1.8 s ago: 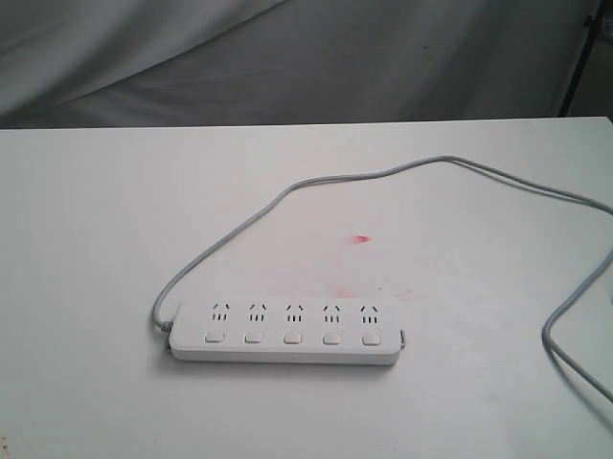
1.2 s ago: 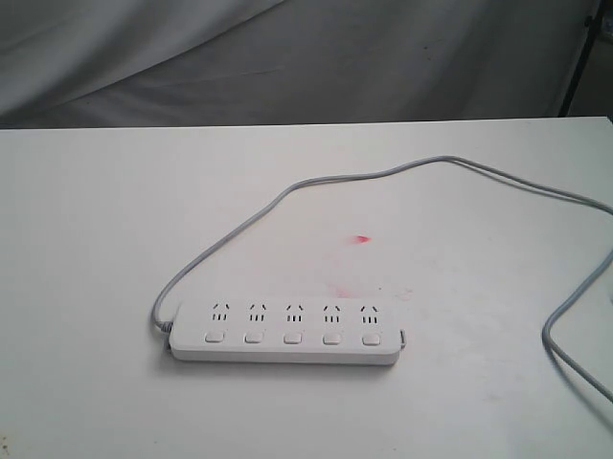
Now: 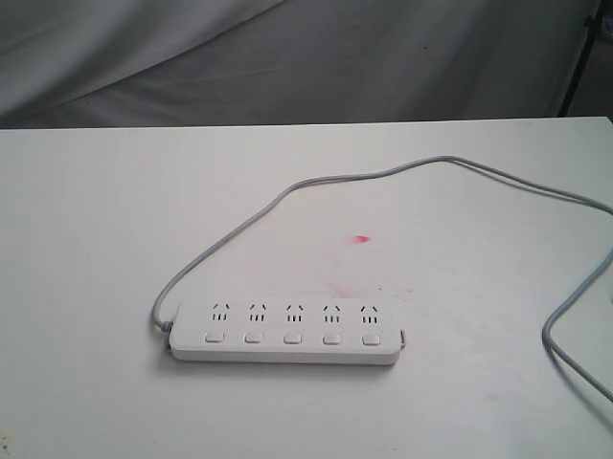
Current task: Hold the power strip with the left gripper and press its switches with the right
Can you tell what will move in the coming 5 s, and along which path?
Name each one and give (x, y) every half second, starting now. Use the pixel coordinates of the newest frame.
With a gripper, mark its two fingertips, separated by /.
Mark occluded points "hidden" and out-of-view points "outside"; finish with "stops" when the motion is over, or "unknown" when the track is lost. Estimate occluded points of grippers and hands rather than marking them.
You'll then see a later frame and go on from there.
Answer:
robot's left gripper: outside outside outside outside outside outside outside outside (1, 234)/(1, 234) (4, 235)/(4, 235) (13, 204)/(4, 257)

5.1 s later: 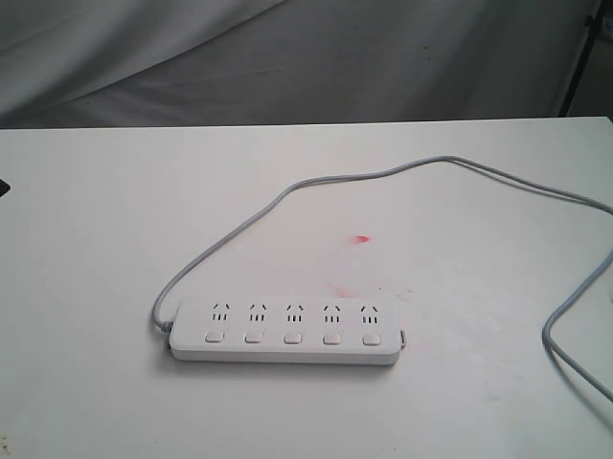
robot's left gripper: (14, 198)/(3, 263) (20, 185)/(9, 263) (58, 213)/(45, 282) (129, 245)/(107, 312) (185, 284)/(166, 355) (193, 276)/(178, 346) (198, 292)/(186, 358) (220, 296)/(208, 365) (214, 306)/(205, 358) stops

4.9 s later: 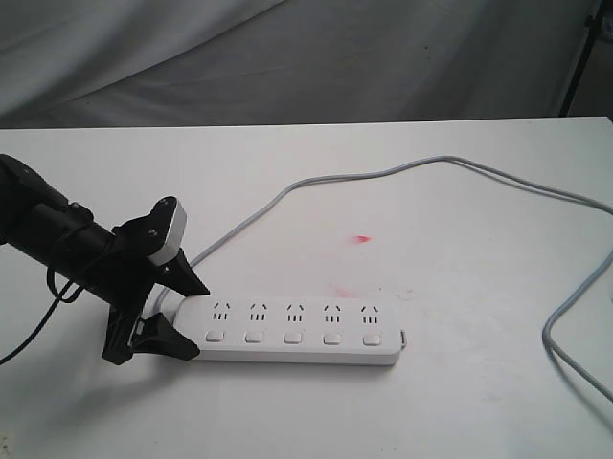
robot's right gripper: outside outside outside outside outside outside outside (341, 88)/(341, 88) (288, 161)/(288, 161) (245, 254)/(262, 178) (233, 275)/(250, 195)

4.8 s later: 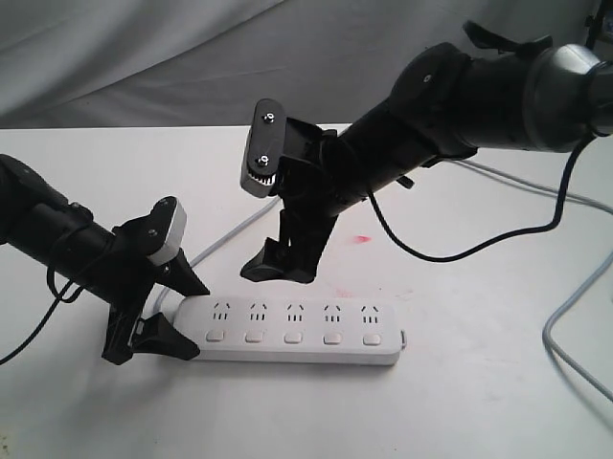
robot's right gripper: (240, 277)/(254, 196) (217, 273)/(239, 196) (201, 294)/(222, 217) (193, 319)/(211, 239) (196, 328)/(214, 250) (197, 335)/(215, 257) (202, 335)/(218, 257) (205, 343)/(216, 263) (201, 341)/(210, 259) (208, 327)/(213, 241) (231, 322)/(237, 241)

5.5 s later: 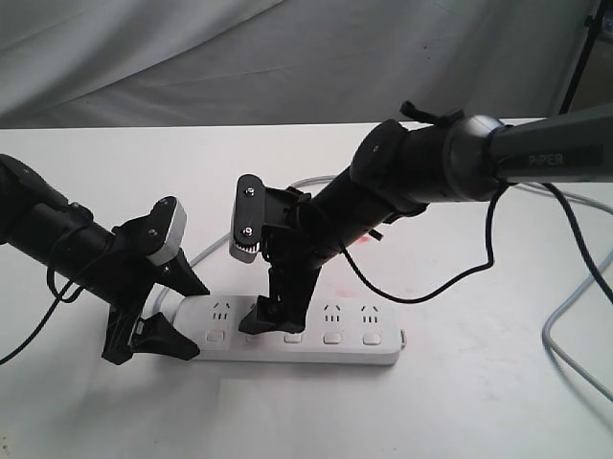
robot's right gripper: (235, 331)/(243, 253) (237, 336)/(244, 257) (237, 346)/(242, 267) (234, 340)/(240, 260) (229, 310)/(237, 226) (239, 313)/(245, 228) (274, 316)/(280, 236) (274, 328)/(281, 250) (276, 335)/(282, 257) (277, 340)/(285, 263) (279, 341)/(287, 265)

